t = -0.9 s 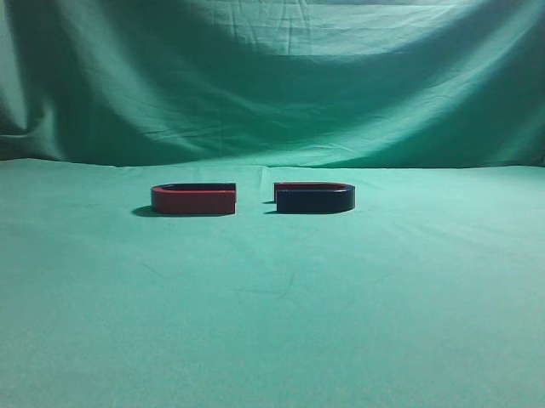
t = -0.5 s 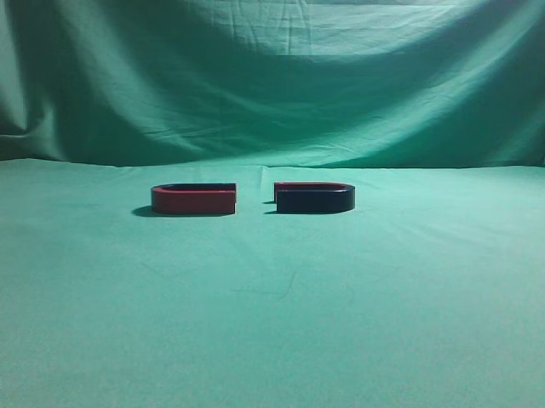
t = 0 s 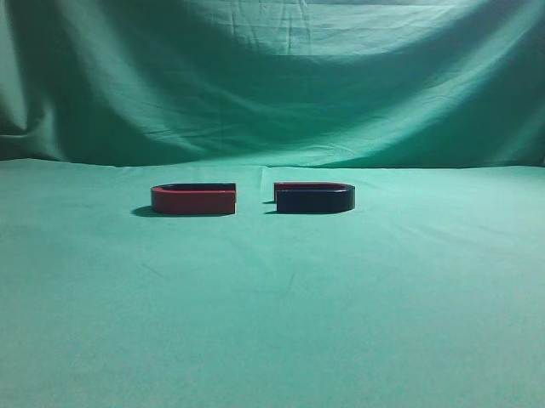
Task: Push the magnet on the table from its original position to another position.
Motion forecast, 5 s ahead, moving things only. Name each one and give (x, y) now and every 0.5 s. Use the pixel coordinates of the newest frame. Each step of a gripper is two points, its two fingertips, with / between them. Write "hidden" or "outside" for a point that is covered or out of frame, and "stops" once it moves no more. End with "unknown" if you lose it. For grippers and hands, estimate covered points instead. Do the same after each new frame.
blue and red horseshoe magnet: (314, 197) (314, 197) (314, 197) (314, 197) (314, 197) (311, 197) (303, 197) (294, 197) (281, 198) stops
robot's right gripper: outside outside outside outside (507, 82)/(507, 82) (425, 156)/(425, 156) (377, 195)/(377, 195) (359, 197)/(359, 197) (327, 196)/(327, 196) (341, 105)/(341, 105) outside

